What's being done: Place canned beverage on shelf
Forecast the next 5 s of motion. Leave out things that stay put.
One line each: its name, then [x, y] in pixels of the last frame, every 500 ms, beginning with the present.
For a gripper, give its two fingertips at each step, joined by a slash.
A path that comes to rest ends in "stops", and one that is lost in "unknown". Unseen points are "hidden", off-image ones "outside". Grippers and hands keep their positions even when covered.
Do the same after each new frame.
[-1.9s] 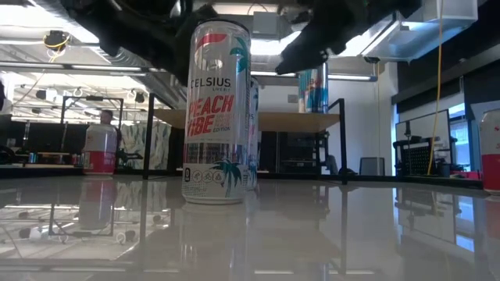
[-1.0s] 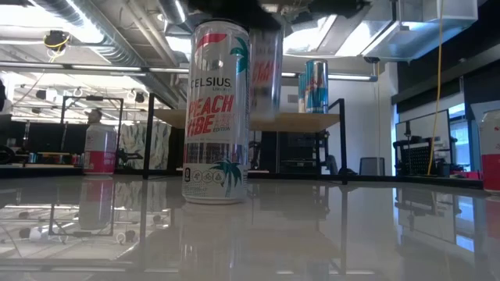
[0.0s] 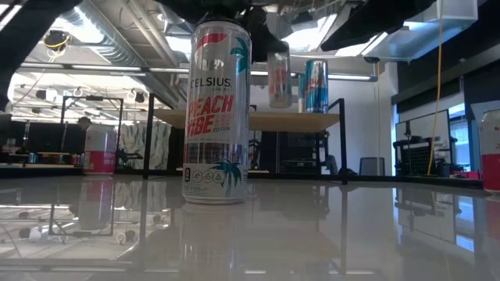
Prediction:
white Celsius Peach Vibe can: [279, 75] [277, 86] stops
white Celsius Peach Vibe can: [217, 112] [217, 112] [217, 112] [217, 112] [217, 112] [217, 112] [217, 112] [217, 112] [216, 112] [227, 90] [254, 37]
robot's left gripper: [284, 56]/[286, 48] [283, 70]/[286, 63] [286, 72]/[289, 65] [285, 68]/[290, 60] [279, 30]/[280, 15] [255, 17]/outside [238, 22]/outside [227, 36]/outside [244, 62]/[228, 23] [242, 70]/[231, 45] [267, 4]/outside
robot's right gripper: [330, 42]/[322, 50] [329, 41]/[322, 50] [330, 44]/[322, 52] [329, 44]/[322, 52] [330, 43]/[322, 52] [334, 38]/[324, 56] [337, 33]/[325, 58] [332, 48]/[322, 70] stops

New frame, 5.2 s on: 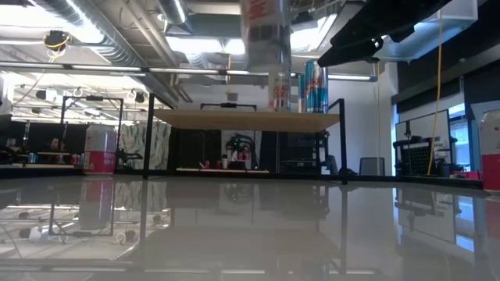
white Celsius Peach Vibe can: [265, 16] [274, 31] [277, 54] [282, 71] [284, 77] stops
robot's left gripper: outside outside [278, 37]/[283, 26] [289, 53]/[295, 43] [289, 61]/[295, 53] [290, 64]/[297, 54] [287, 33]/[295, 18] [236, 19]/[242, 8] [164, 42]/[174, 39] [143, 69]/[152, 71] [117, 91]/[133, 96]
robot's right gripper: [331, 47]/[319, 66] [331, 54]/[317, 63] [322, 58]/[316, 61] stops

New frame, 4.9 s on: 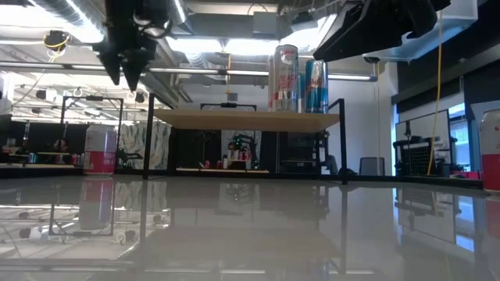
pink and white Spindrift can: [100, 150] [100, 150] [100, 150] [100, 150] [100, 150] [100, 150] [98, 146] [95, 141] [89, 138] [87, 137] [91, 139]
robot's left gripper: [119, 86]/[134, 91] [110, 108]/[126, 114] [96, 114]/[110, 125] [96, 122]/[110, 135] [95, 131]/[109, 143] [95, 134]/[105, 144] [95, 127]/[104, 137] [91, 118]/[98, 128] [85, 110]/[91, 120] [86, 108]/[87, 115] [101, 112]/[89, 112]

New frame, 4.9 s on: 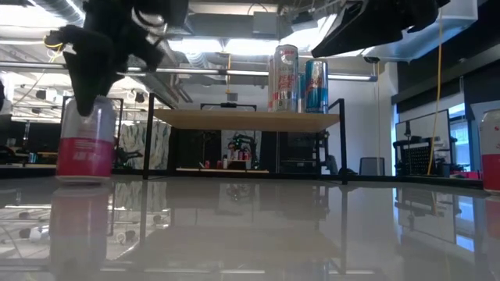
pink and white Spindrift can: [87, 140] [107, 136] [135, 131] [131, 136] [129, 138] [129, 138] [138, 139] [147, 140] stops
robot's left gripper: [94, 112]/[85, 113] [125, 105]/[97, 108] [147, 100]/[118, 104] [147, 96]/[109, 99] [95, 73]/[61, 63] [76, 124]/[46, 123] [97, 138]/[94, 148] [118, 125]/[131, 133] [87, 149]/[81, 156] [118, 123]/[120, 126] [119, 128]/[130, 134]
robot's right gripper: [321, 54]/[313, 56] [329, 40]/[314, 58] [326, 36]/[307, 59] [322, 33]/[305, 55] [283, 14]/[273, 36] [225, 65]/[231, 79] [183, 111]/[199, 116] [159, 140]/[186, 137] [193, 154]/[219, 138] [177, 141]/[204, 136] [175, 147]/[203, 138]

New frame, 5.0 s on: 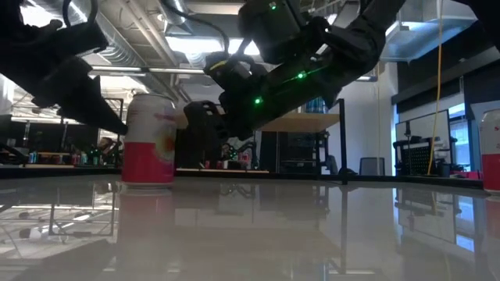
pink and white Spindrift can: [149, 141] [148, 140] [148, 139] [147, 138] [148, 138] [148, 136] [163, 115] [203, 70] [231, 50] [242, 73] [246, 91]
robot's left gripper: [119, 128]/[130, 134] [112, 133]/[123, 140] [123, 83]/[121, 74] [149, 91]/[156, 84] [155, 111]/[159, 103] [160, 126]/[157, 124] [187, 89]/[178, 84] [222, 42]/[219, 34] [233, 36]/[234, 29] [246, 70]/[247, 66] [251, 90]/[250, 86]
robot's right gripper: [175, 147]/[203, 138] [157, 140]/[184, 131] [226, 138]/[235, 120] [254, 163]/[262, 154] [252, 165]/[256, 162] [252, 166]/[256, 163] [270, 174]/[270, 165] [305, 139]/[299, 138] [290, 157]/[295, 155] [287, 161]/[294, 157] [287, 160]/[296, 154]

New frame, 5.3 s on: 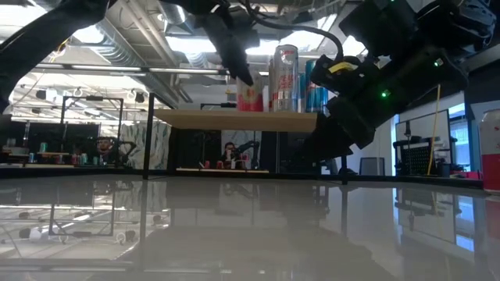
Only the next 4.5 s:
pink and white Spindrift can: [498, 151] [498, 151] [498, 151] [498, 151] [498, 151] [498, 151] [498, 151] [472, 145] [440, 137] [414, 131]
robot's left gripper: [253, 89]/[252, 84] [254, 89]/[252, 85] [251, 59]/[250, 55] [244, 43]/[237, 20] [201, 59]/[187, 35] [196, 64]/[190, 48] [193, 72]/[187, 57] stops
robot's right gripper: [289, 163]/[298, 157] [288, 163]/[297, 157] [289, 164]/[298, 157] [287, 159]/[294, 149] [347, 100]/[346, 101] [422, 81]/[429, 83] [480, 104]/[488, 101] outside outside/[498, 131] [400, 102]/[395, 116]

